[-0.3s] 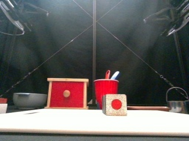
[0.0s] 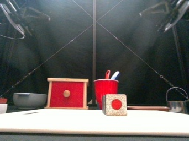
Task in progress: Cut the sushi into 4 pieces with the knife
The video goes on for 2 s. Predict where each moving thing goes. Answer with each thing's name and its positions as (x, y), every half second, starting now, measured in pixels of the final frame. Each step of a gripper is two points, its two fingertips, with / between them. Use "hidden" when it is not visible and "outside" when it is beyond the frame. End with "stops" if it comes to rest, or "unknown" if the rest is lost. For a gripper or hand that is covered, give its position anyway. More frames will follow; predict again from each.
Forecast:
robot's left gripper: (47, 25)/(47, 25) (50, 26)/(50, 26) (50, 28)/(50, 28) (49, 31)/(49, 30) (48, 32)/(48, 31)
robot's right gripper: (134, 18)/(134, 18) (114, 50)/(114, 51) (101, 62)/(106, 72) (101, 70)/(106, 79) (103, 74)/(107, 82)

